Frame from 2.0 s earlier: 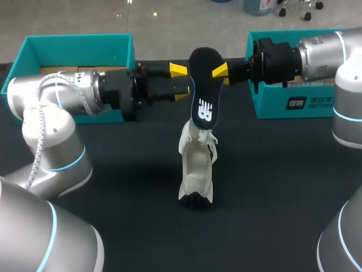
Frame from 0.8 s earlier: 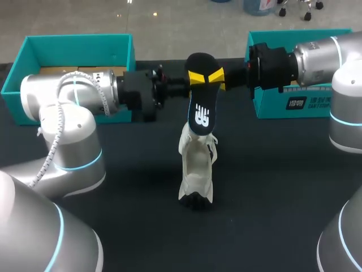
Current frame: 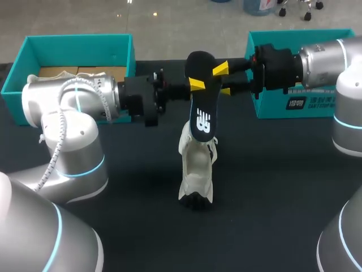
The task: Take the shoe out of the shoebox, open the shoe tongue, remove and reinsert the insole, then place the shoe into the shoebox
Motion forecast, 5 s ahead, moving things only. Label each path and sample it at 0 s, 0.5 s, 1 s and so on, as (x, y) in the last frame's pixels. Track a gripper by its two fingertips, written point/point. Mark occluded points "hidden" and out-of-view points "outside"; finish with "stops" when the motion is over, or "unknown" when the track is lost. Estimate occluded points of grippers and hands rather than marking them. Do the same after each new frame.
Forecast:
black insole with white logo: (203, 94) (201, 96) (201, 96) (201, 96) (201, 96) (201, 96) (201, 96) (197, 98) (186, 102) (185, 98) (189, 116)
robot's left gripper: (203, 86)/(203, 88) (201, 88)/(201, 90) (201, 88)/(201, 90) (201, 88)/(201, 90) (201, 88)/(201, 90) (201, 88)/(201, 90) (201, 88)/(201, 90) (202, 88)/(202, 90) (190, 97)/(190, 99) (188, 94)/(188, 97) (192, 109)/(192, 112)
robot's right gripper: (212, 74)/(214, 86) (227, 68)/(231, 95) (229, 69)/(233, 96) (243, 77)/(250, 101) (269, 84)/(282, 107) (283, 99)/(300, 119) (289, 108)/(306, 128) stops

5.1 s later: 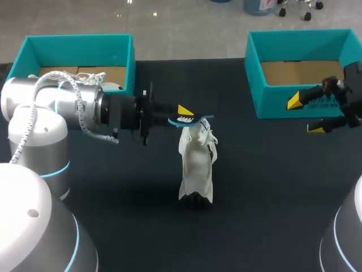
black insole with white logo: (190, 120) (180, 150) (178, 160) (184, 159) (188, 159) (192, 161) (197, 161) stops
robot's left gripper: (192, 116)/(192, 118) (183, 147)/(183, 149) (180, 158)/(180, 160) (185, 158)/(185, 160) (189, 158)/(189, 160) (193, 158)/(193, 161) (200, 160)/(200, 162) (199, 161)/(198, 163) (196, 160)/(196, 162) stops

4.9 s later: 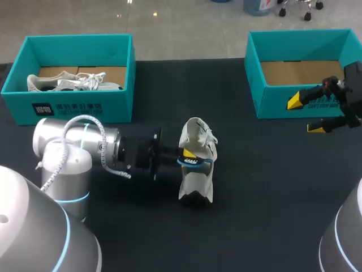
robot's left gripper: (195, 159)/(195, 161) (197, 155)/(195, 166) (195, 163)/(194, 165) (195, 160)/(195, 162) (198, 155)/(196, 164) (194, 163)/(194, 165) (197, 160)/(197, 162) (200, 157)/(198, 167) (196, 161)/(195, 163) (200, 154)/(200, 158) (195, 155)/(193, 168)

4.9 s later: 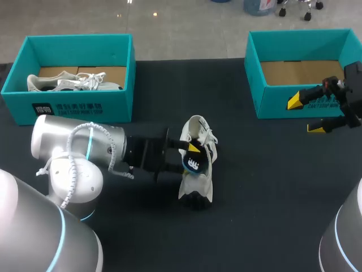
robot's left gripper: (198, 153)/(195, 167) (190, 163)/(190, 165) (196, 157)/(196, 159) (194, 158)/(192, 166) (189, 168)/(189, 169) (194, 163)/(193, 167) (190, 166)/(190, 169) (190, 167)/(190, 167) (181, 159)/(181, 160) (180, 158)/(180, 158) (183, 155)/(183, 155)

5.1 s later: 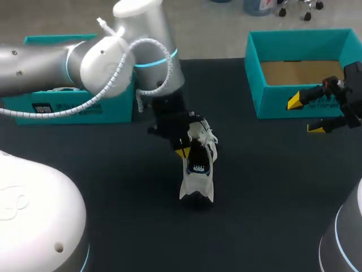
robot's left gripper: (184, 156)/(184, 156) (194, 163)/(194, 163) (195, 171)/(194, 171) (198, 166)/(198, 166) (195, 169)/(195, 169) (197, 176)/(196, 176) (200, 177)/(199, 177) (201, 174)/(200, 174) (200, 183)/(199, 183) (199, 186)/(198, 186) (200, 186)/(200, 186)

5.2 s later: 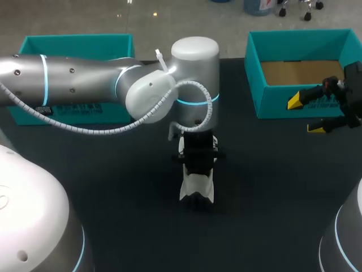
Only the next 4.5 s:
robot's left gripper: (199, 186)/(199, 186) (196, 188)/(195, 188) (201, 183)/(201, 183) (197, 177)/(196, 177) (200, 176)/(199, 176) (197, 162)/(196, 162) (196, 159)/(195, 159) (202, 156)/(192, 156) (212, 157)/(184, 156) (214, 149)/(185, 149)

